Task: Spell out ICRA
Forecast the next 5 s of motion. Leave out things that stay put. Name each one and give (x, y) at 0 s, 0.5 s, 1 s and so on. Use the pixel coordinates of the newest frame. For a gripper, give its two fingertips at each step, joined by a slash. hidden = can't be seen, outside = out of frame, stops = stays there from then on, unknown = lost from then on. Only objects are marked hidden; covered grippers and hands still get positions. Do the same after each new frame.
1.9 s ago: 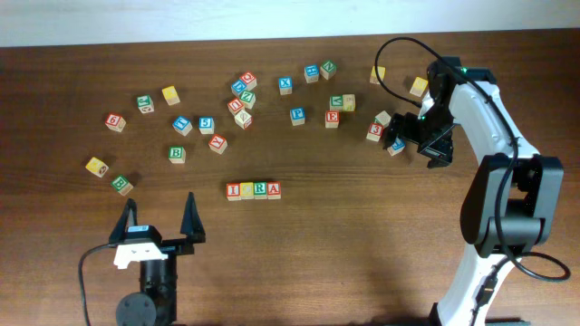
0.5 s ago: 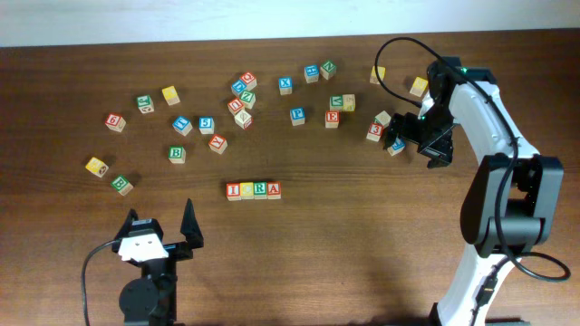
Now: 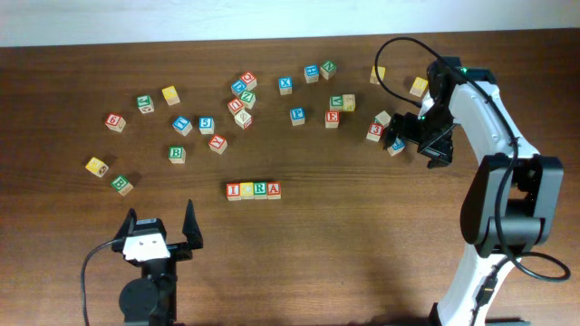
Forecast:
robot's right gripper: (386, 147)/(423, 163) (386, 147)/(423, 163) (386, 147)/(423, 163) (386, 147)/(423, 163) (386, 147)/(423, 163) (393, 130)/(432, 147) (414, 108)/(458, 125) (452, 129)/(506, 141) (449, 132)/(502, 145) (410, 207)/(454, 221) (399, 254)/(439, 268)

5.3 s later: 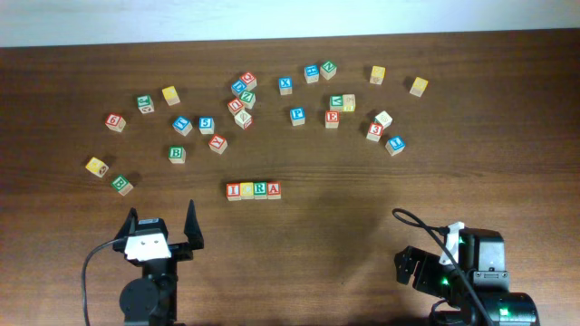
robot's right gripper: (397, 258)/(437, 272) (405, 212)/(445, 220) (415, 195)/(456, 199) (414, 195)/(455, 198) (407, 197)/(448, 194) (402, 194)/(443, 185) (395, 200)/(434, 195) (396, 199)/(435, 195) (396, 199)/(435, 195) (399, 200)/(445, 192) (399, 201)/(447, 191)

